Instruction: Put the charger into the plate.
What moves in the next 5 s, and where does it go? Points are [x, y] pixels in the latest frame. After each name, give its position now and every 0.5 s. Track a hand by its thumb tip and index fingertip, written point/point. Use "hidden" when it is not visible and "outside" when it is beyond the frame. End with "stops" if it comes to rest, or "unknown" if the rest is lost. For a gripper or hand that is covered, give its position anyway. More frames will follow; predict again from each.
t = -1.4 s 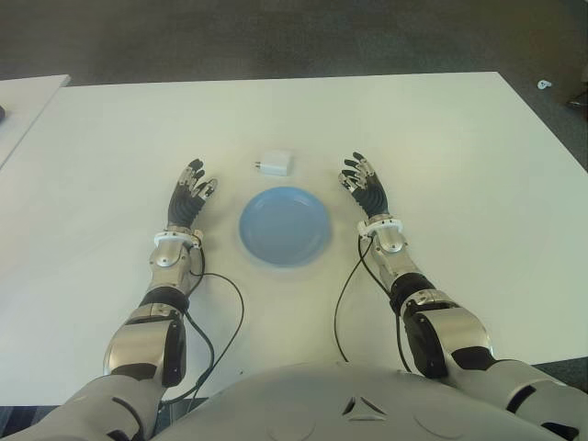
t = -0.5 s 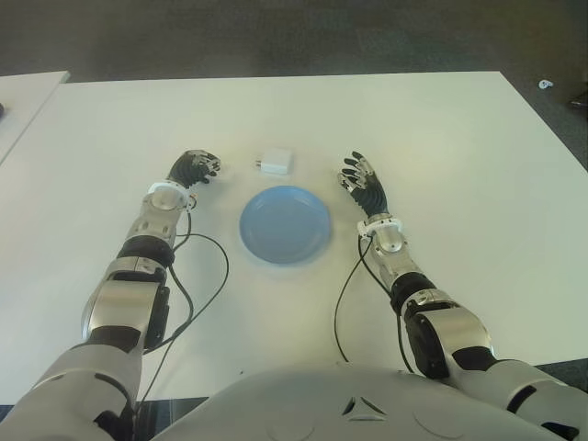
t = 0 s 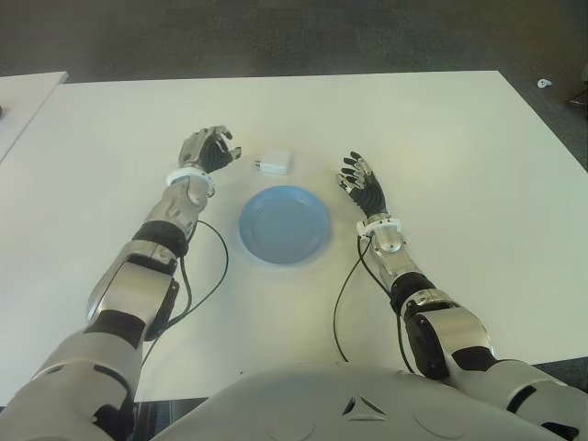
white charger: [276, 163] [276, 163] [276, 163] [276, 164] [277, 165] [275, 165] [269, 164] [260, 159] [242, 162] [232, 163] [228, 163]
blue plate: [285, 226] [288, 228] [291, 230] [294, 232] [296, 234] stops
left robot hand: [239, 150]/[228, 131] [249, 167]/[248, 143] [260, 184]/[268, 154] [270, 197]/[285, 164] [275, 196]/[289, 167] [279, 193]/[288, 163] [279, 184]/[281, 154] [273, 175]/[271, 148] [253, 180]/[253, 152] [237, 193]/[241, 162] [223, 210]/[231, 176]

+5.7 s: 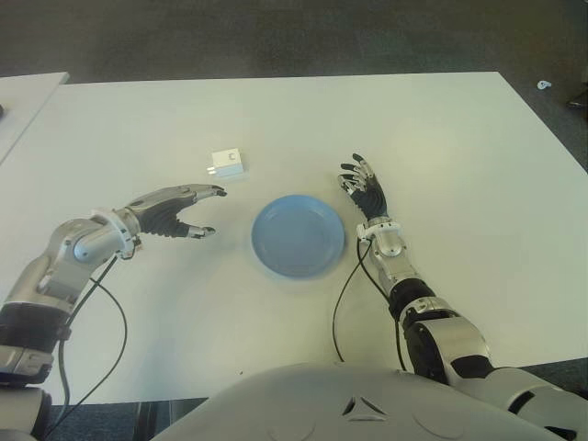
white charger: [228, 163] [228, 163] [228, 163] [228, 163] [228, 163] [225, 166] [221, 171] [216, 176] [211, 185] [218, 202] [221, 214]
left robot hand: [214, 231]/[226, 194] [212, 237]/[225, 196] [221, 203]/[224, 161] [232, 194]/[230, 155] [236, 195]/[233, 157] [233, 200]/[230, 163] [227, 206]/[226, 169] [220, 212]/[221, 175] [211, 222]/[216, 184] [210, 248]/[217, 205] [209, 264]/[217, 218]

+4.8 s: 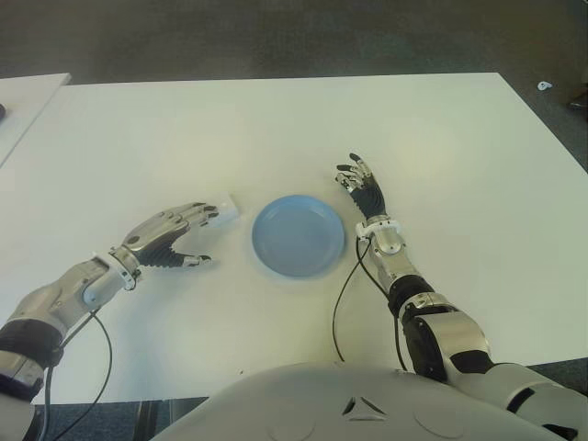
left robot hand: [210, 259]/[218, 214] [207, 271]/[217, 224] [206, 273]/[216, 227] [212, 243]/[210, 196] [219, 222]/[197, 174] [220, 210]/[189, 165] [225, 214]/[195, 173] [237, 228]/[216, 188] [239, 237]/[225, 196] [237, 239]/[227, 198] [231, 237]/[223, 195]

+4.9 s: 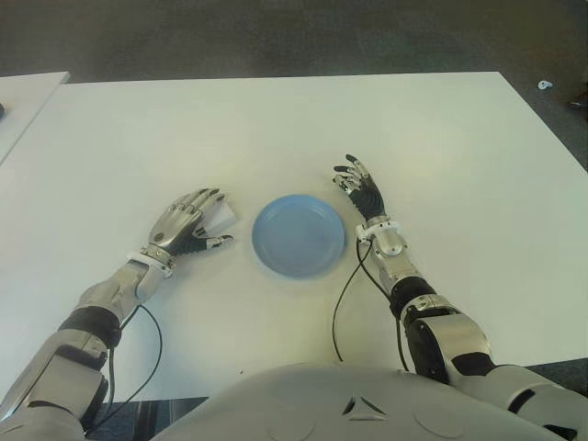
white charger: [218, 219] [216, 212] [214, 208] [213, 206] stops
left robot hand: [232, 238]/[224, 196] [226, 232]/[218, 192] [224, 227]/[213, 189] [224, 223]/[210, 187] [225, 221]/[211, 186] [228, 221]/[214, 186] [231, 221]/[218, 186] [235, 218]/[221, 180] [240, 215]/[225, 174] [247, 212]/[231, 171] [248, 210]/[229, 170]

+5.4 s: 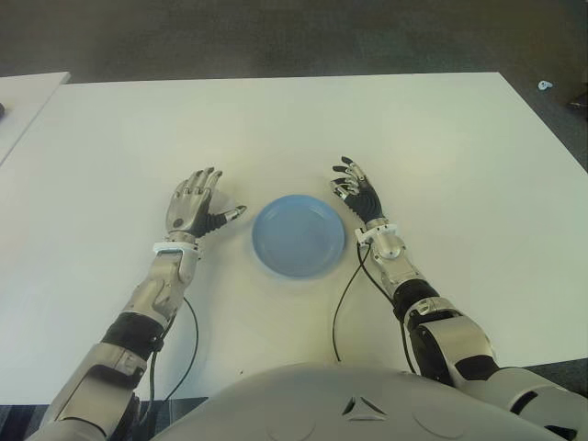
left robot hand: [246, 208]/[221, 172] [245, 207]/[218, 173] [245, 209]/[217, 173] [240, 208]/[209, 174] [239, 208]/[208, 176] [238, 207]/[207, 178] [240, 208]/[209, 179] [242, 208]/[211, 181] stops

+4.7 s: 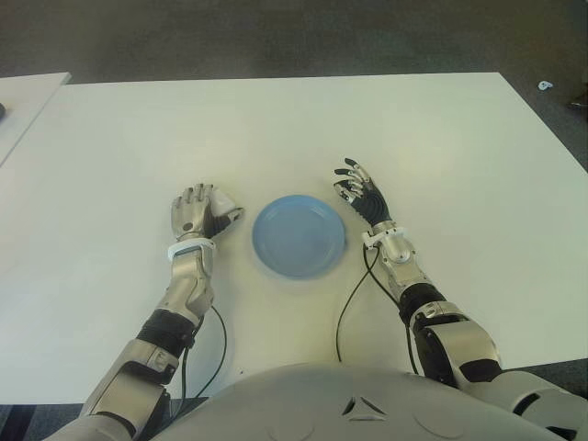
white charger: [220, 203] [220, 203] [220, 203] [219, 204] [219, 205] [222, 208] [222, 204] [230, 192] [249, 187] [267, 190] [282, 202]
left robot hand: [243, 209]/[212, 186] [243, 209]/[211, 186] [243, 209]/[210, 186] [241, 210]/[209, 188] [241, 212]/[211, 191] [247, 215]/[219, 192] [248, 212]/[219, 187] [257, 202]/[228, 175] [277, 200]/[250, 170] [294, 205]/[269, 171] [307, 220]/[285, 183]

